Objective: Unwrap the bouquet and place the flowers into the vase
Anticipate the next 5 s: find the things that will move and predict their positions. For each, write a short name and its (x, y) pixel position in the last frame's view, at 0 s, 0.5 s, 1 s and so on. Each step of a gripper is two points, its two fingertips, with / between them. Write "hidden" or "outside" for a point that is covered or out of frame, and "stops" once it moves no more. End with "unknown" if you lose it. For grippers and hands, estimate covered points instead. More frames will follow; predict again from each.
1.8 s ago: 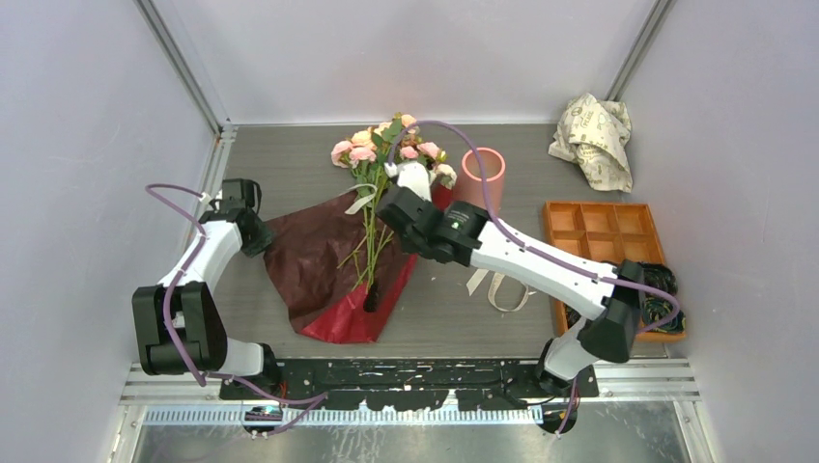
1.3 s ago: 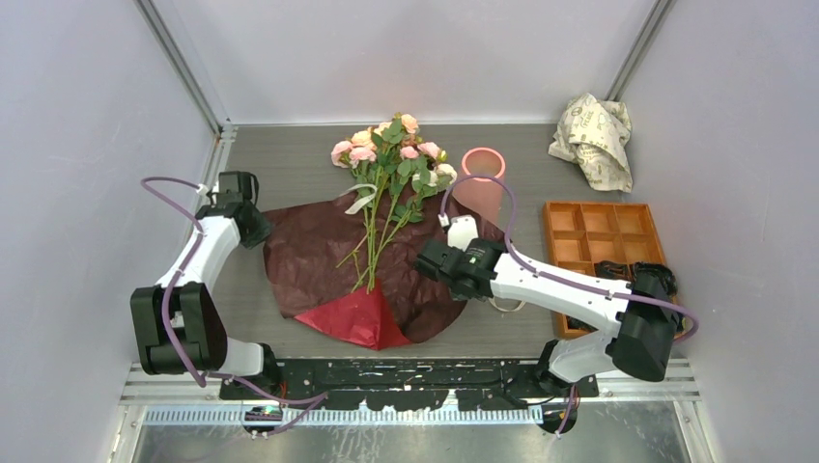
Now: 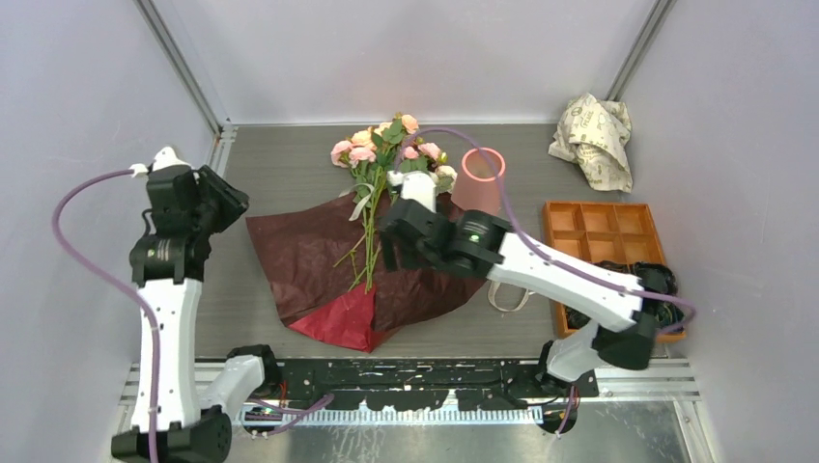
maroon and red wrapping paper: (371, 266) (373, 266) (378, 268) (378, 269) (369, 270) (378, 272) (379, 276) (380, 279) (379, 286) stops
robot's left gripper: (233, 205)/(243, 195) (235, 211)/(247, 202) (243, 218)/(254, 210) (250, 226)/(261, 218) (274, 241)/(283, 235) (295, 250)/(304, 245) (319, 288)/(328, 284) (297, 271)/(307, 267) (282, 270)/(293, 266) (285, 273)/(296, 268) (290, 267)/(301, 262)
robot's right gripper: (389, 256)/(422, 247) (369, 316)/(395, 305) (382, 344)/(393, 339) (373, 350)/(375, 349) (368, 380)/(377, 367) (367, 403)/(380, 379) (369, 358)/(374, 352) (388, 276)/(388, 276) (347, 342)/(348, 342) (372, 391)/(372, 390) (364, 334)/(372, 327)

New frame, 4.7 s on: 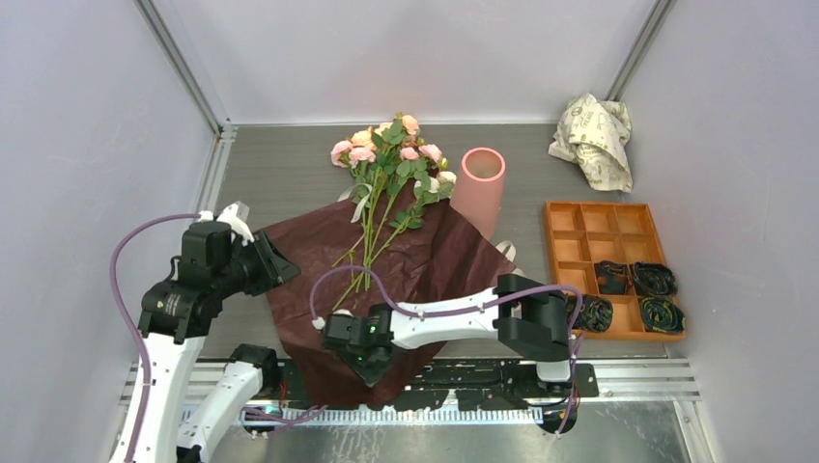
short cream ribbon: (360, 201) (360, 201) (360, 201) (360, 201) (360, 201) (365, 204) (375, 204) (381, 200) (368, 205) (344, 217) (321, 229)
robot's left gripper: (287, 273)/(298, 268) (300, 252)/(311, 247) (318, 229)/(325, 226) (309, 225)/(317, 221) (310, 231)/(318, 228) (309, 237)/(317, 233) (310, 238)/(318, 235) (310, 238)/(318, 235) (305, 236)/(313, 233) (266, 215)/(276, 211) (276, 225)/(285, 221)
robot's right gripper: (372, 382)/(372, 381) (365, 282)/(397, 263) (371, 202)/(398, 196) (368, 188)/(382, 188) (363, 178)/(373, 180) (369, 194)/(376, 196) (379, 193)/(387, 194) (382, 181)/(389, 182) (369, 198)/(369, 198) (296, 225)/(325, 222) (376, 188)/(396, 189)

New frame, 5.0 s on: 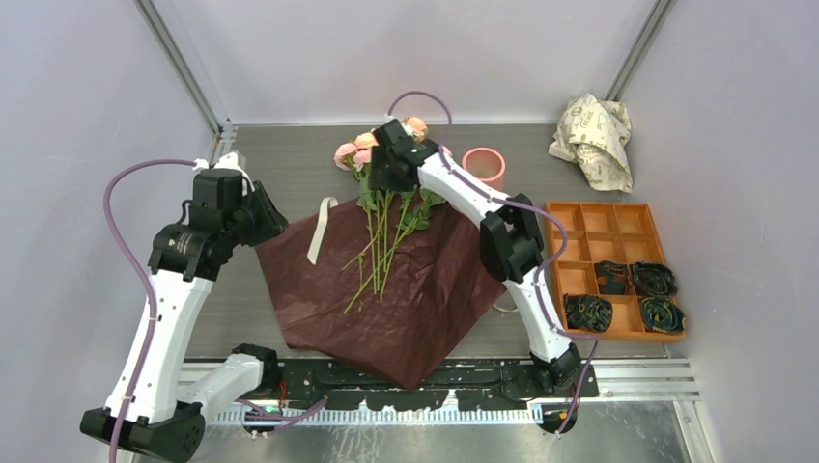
maroon and red wrapping paper: (384, 283) (384, 283) (385, 284) (384, 291) (383, 300) (385, 305) stops
peach rose stem with bud: (401, 200) (401, 200) (402, 201) (404, 206) (402, 216) (398, 229) (398, 231) (397, 228) (396, 198) (425, 125) (476, 60)
rust-brown rose stem: (392, 214) (392, 214) (392, 214) (392, 221) (394, 233) (395, 242) stops
peach rose stem with bud: (377, 205) (377, 205) (377, 205) (374, 212) (370, 220) stops
pink rose stem: (363, 214) (363, 214) (363, 214) (361, 221) (358, 229) stops
pink rose stem: (404, 215) (404, 215) (404, 215) (405, 225) (407, 238) (409, 245) stops
cream-white rose stem: (404, 234) (404, 234) (404, 234) (402, 243) (400, 252) stops
robot's left gripper: (275, 225)/(285, 221) (278, 228)/(288, 224) (279, 230)/(288, 226) (280, 231)/(289, 228) (285, 232)/(293, 229) (286, 237)/(294, 233) (289, 236)/(298, 232) (289, 236)/(297, 233) (289, 236)/(297, 233) (288, 235)/(296, 231) (293, 227)/(302, 223)
robot's right gripper: (373, 190)/(393, 191) (380, 190)/(394, 191) (389, 196)/(395, 197) (396, 206)/(398, 206) (389, 217)/(391, 217) (402, 252)/(414, 250) (385, 232)/(396, 230) (390, 223)/(392, 222) (389, 212)/(390, 212) (406, 140)/(407, 140) (483, 43)/(485, 43)

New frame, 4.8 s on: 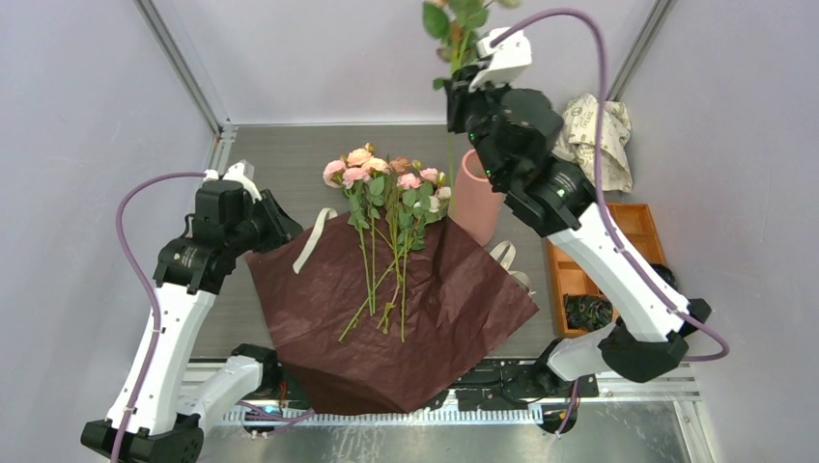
peach rose stem with bud: (458, 77) (496, 40) (503, 79) (510, 130) (522, 139) stops
rust-brown rose stem: (394, 243) (394, 243) (394, 243) (394, 243) (394, 243) (394, 243) (394, 243) (394, 243) (393, 240) (381, 178) (403, 105)
robot's left gripper: (291, 231)/(300, 227) (295, 224)/(303, 220) (305, 216)/(313, 213) (328, 209)/(336, 206) (351, 207)/(359, 205) (375, 207)/(382, 206) (381, 217)/(392, 216) (386, 216)/(398, 215) (391, 212)/(392, 212) (380, 164)/(381, 164) (400, 85)/(403, 85)
robot's right gripper: (449, 80)/(451, 80) (502, 22)/(504, 22) (488, 89)/(490, 89) (481, 135)/(494, 135) (482, 147)/(526, 154) (489, 143)/(533, 149) (478, 181)/(519, 182) (474, 189)/(514, 190) (476, 192)/(516, 193) (474, 196)/(512, 196) (484, 197)/(522, 199)

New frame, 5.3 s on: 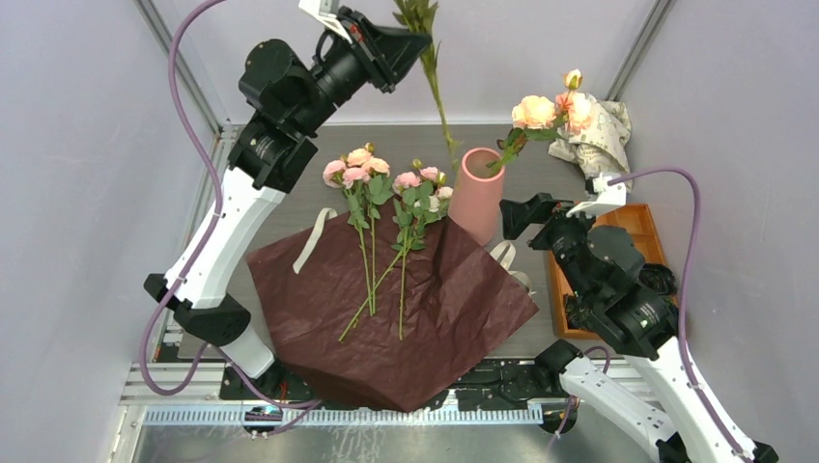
rust-brown rose stem: (427, 58) (457, 61) (458, 89) (469, 126) (475, 150) stops
robot's left gripper: (425, 32)/(428, 33) (446, 16)/(448, 17) (460, 63)/(462, 64) (466, 119)/(471, 120) (451, 147)/(465, 149) (343, 128)/(362, 129) (249, 170)/(270, 164) (249, 182)/(269, 177) (249, 186)/(270, 181) (247, 187)/(268, 182) (242, 191)/(263, 186)
robot's right gripper: (502, 200)/(542, 203) (515, 201)/(556, 206) (517, 204)/(558, 209) (511, 206)/(552, 210) (501, 206)/(541, 210) (469, 190)/(508, 189) (346, 233)/(381, 213) (358, 228)/(382, 223) (367, 212)/(384, 210) (369, 216)/(380, 214) (375, 214)/(376, 214)

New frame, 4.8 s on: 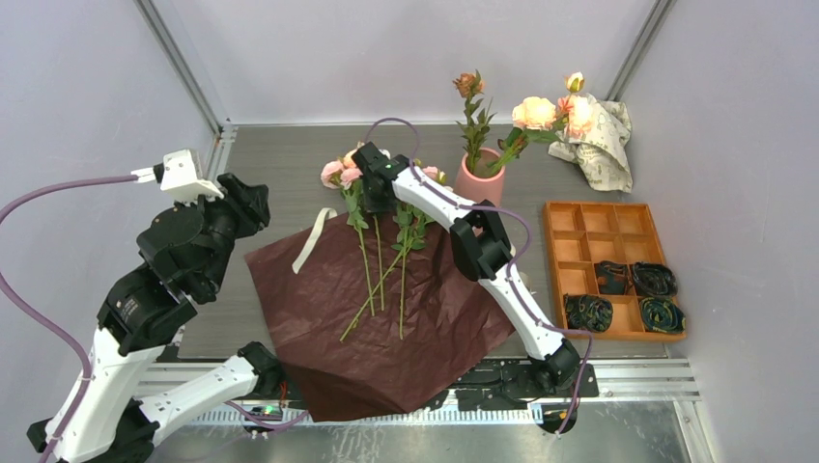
peach rose stem with bud: (372, 220) (380, 209) (381, 123) (430, 89) (478, 77) (506, 83) (498, 103) (494, 123) (494, 137) (496, 152) (496, 155)
robot's left gripper: (245, 189)/(266, 184) (241, 191)/(262, 186) (241, 192)/(263, 187) (258, 189)/(279, 185) (273, 186)/(293, 182) (279, 186)/(299, 182) (294, 186)/(314, 182) (312, 192)/(332, 189) (318, 195)/(337, 192) (333, 198)/(351, 195) (348, 199)/(368, 196)
robot's right gripper: (373, 215)/(375, 215) (380, 200)/(381, 200) (382, 130)/(384, 129) (484, 71)/(486, 70) (488, 52)/(491, 51) (493, 80)/(495, 80) (493, 125)/(495, 125) (486, 153)/(488, 153) (479, 168)/(492, 168) (474, 175)/(513, 176) (494, 185)/(538, 189)

